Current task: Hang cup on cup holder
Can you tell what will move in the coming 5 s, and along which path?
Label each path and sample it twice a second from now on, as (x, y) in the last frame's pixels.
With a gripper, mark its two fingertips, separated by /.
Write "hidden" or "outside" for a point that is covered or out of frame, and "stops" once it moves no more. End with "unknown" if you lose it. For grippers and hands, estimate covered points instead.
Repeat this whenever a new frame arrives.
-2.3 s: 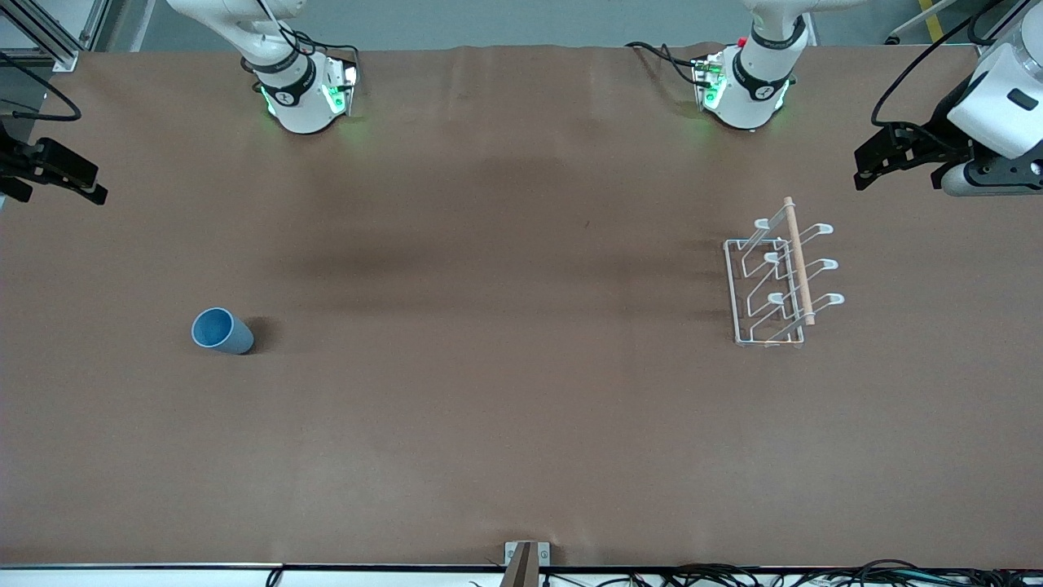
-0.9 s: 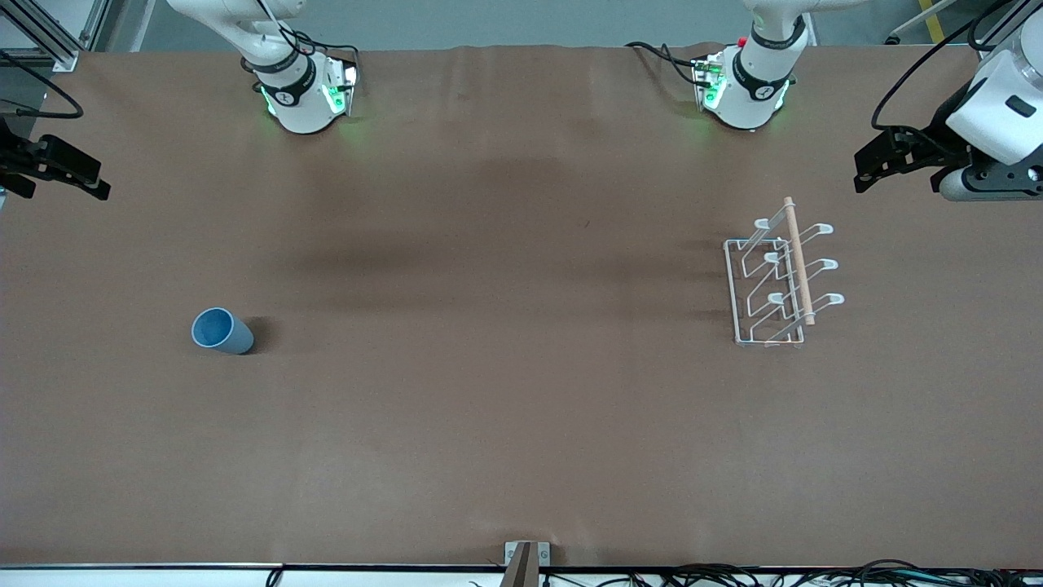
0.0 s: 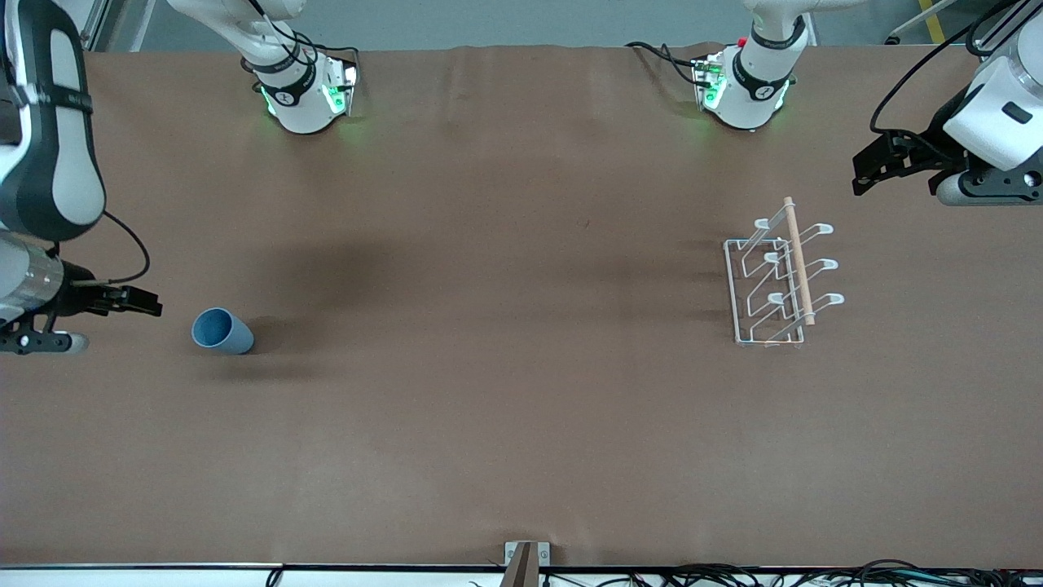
blue cup: (222, 331) (222, 331) (222, 332) (221, 332) (232, 320) (278, 290) (363, 261) (425, 228) (451, 214) stops
robot's left gripper: (858, 190)/(928, 189) (858, 190)/(928, 189) (858, 190)/(928, 189) (858, 190)/(928, 189) (856, 191)/(926, 191) (841, 194)/(910, 195) (744, 188)/(810, 203) (649, 171)/(712, 200) (552, 138)/(608, 180) (498, 145)/(540, 194) (463, 164)/(501, 213)
robot's right gripper: (107, 309)/(156, 309) (159, 315)/(196, 317) (182, 329)/(209, 330) (202, 338)/(205, 338) (200, 319)/(202, 319) (258, 294)/(260, 293) (352, 268)/(353, 267) (414, 237)/(415, 236) (442, 220)/(443, 219) stops

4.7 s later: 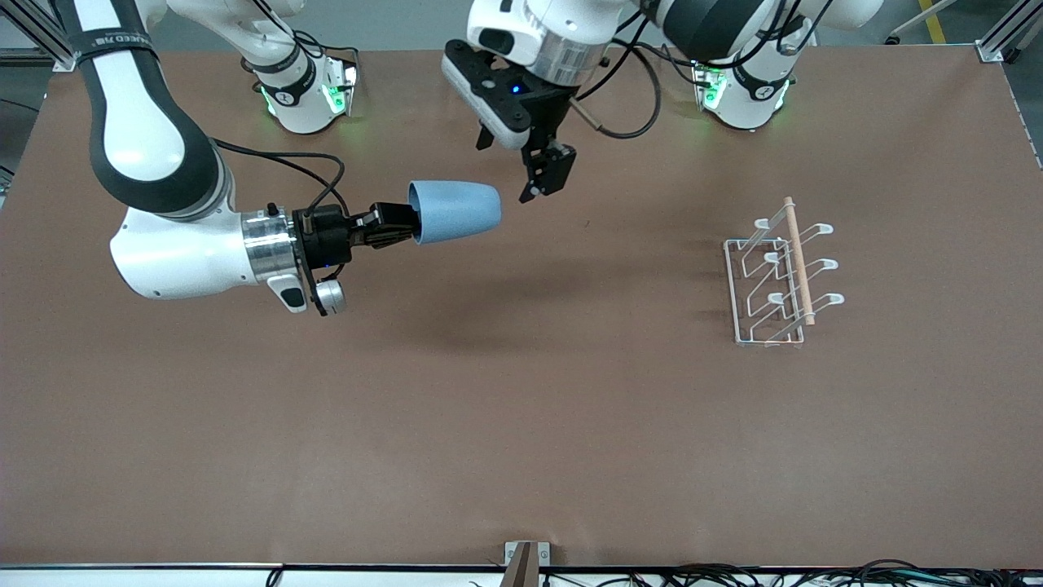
blue cup: (453, 212) (447, 212) (447, 212) (450, 215) (453, 217) (456, 220) (528, 232) (632, 253) (714, 271) (775, 268) (794, 273)
robot's left gripper: (482, 150)/(521, 199) (459, 170)/(495, 219) (451, 185)/(486, 235) (443, 195)/(474, 246) (444, 211)/(466, 253) (453, 212)/(473, 250) (521, 212)/(545, 249) (636, 231)/(665, 263) (723, 248)/(747, 281) (790, 244)/(812, 278) (811, 249)/(831, 283)
robot's right gripper: (445, 215)/(446, 214) (445, 216)/(446, 214) (446, 215)/(447, 212) (448, 216)/(449, 214) (448, 217)/(449, 215) (447, 215)/(450, 209) (413, 231)/(421, 213) (289, 287)/(322, 270) (155, 311)/(199, 306) (59, 265)/(119, 266) (39, 204)/(105, 205)

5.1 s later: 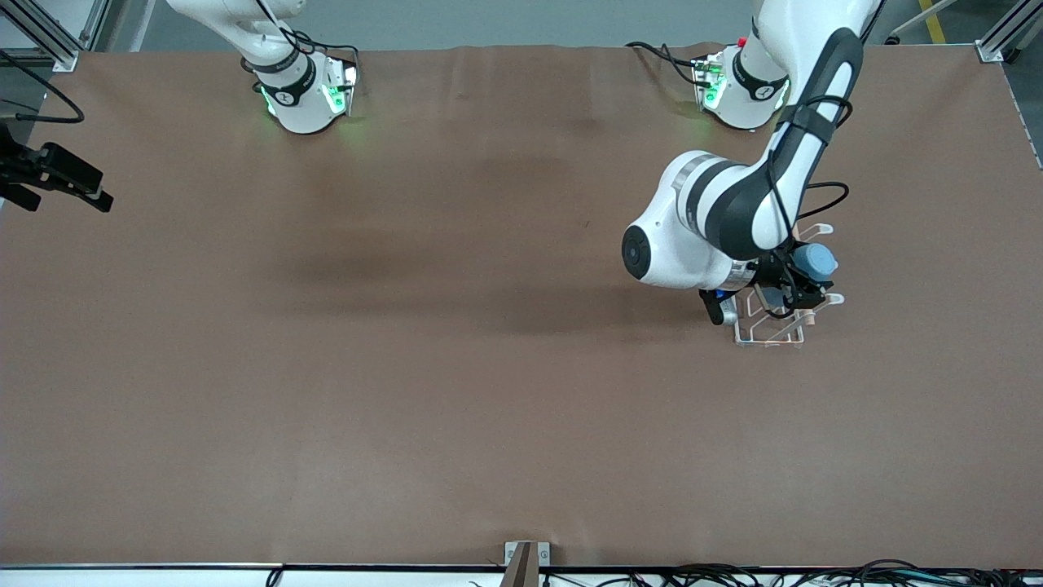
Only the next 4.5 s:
blue cup: (797, 274) (791, 283) (786, 290) (781, 295) (760, 302) stops
robot's left gripper: (811, 251)/(830, 285) (808, 260)/(824, 295) (806, 266)/(821, 301) (803, 272)/(817, 307) (792, 278)/(816, 321) (749, 292)/(800, 321) (762, 289)/(833, 297) (850, 265)/(921, 262) (871, 209)/(944, 205) (864, 191)/(934, 187)

